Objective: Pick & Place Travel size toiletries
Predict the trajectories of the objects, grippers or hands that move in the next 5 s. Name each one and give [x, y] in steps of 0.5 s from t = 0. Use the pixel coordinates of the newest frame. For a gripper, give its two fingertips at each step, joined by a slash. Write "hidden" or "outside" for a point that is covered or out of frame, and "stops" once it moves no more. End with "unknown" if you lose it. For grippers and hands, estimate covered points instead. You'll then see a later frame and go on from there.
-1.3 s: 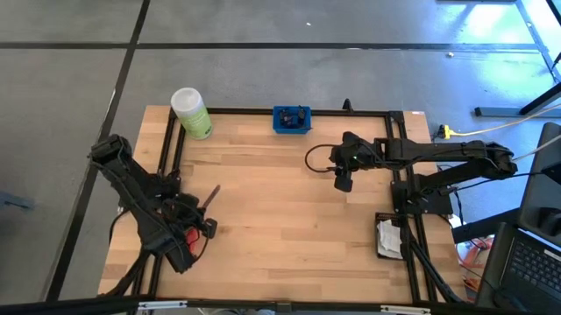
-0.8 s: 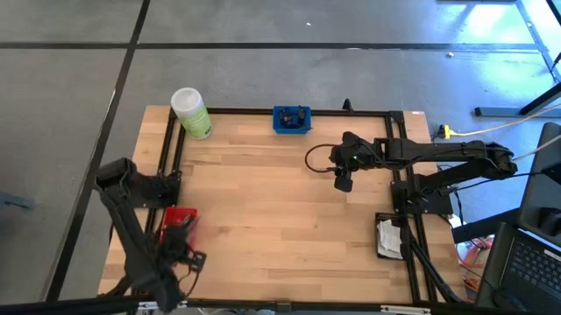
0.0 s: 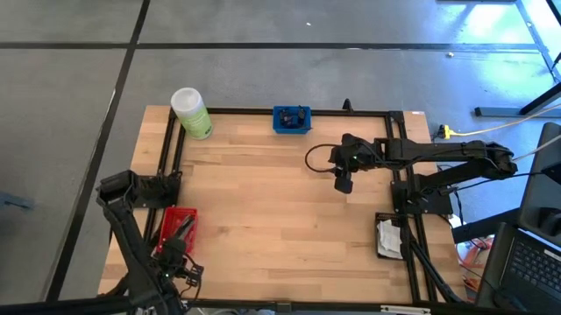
robot's left gripper: [178, 256]/[178, 256] [173, 238]/[174, 238] [177, 233]/[177, 233] [174, 237]/[175, 237] [164, 237]/[170, 242] [200, 219]/[206, 227] [246, 195]/[246, 196] [276, 197]/[276, 197] [245, 179]/[245, 179] [230, 179]/[230, 179] [224, 179]/[224, 179]
robot's right gripper: [327, 170]/[328, 162] [326, 171]/[328, 161] [326, 170]/[328, 161] [326, 171]/[328, 161] [326, 171]/[328, 161] [325, 172]/[326, 163] [316, 180]/[316, 179] [321, 185]/[321, 185] [331, 174]/[331, 174] [342, 175]/[342, 175] [351, 174]/[351, 174]

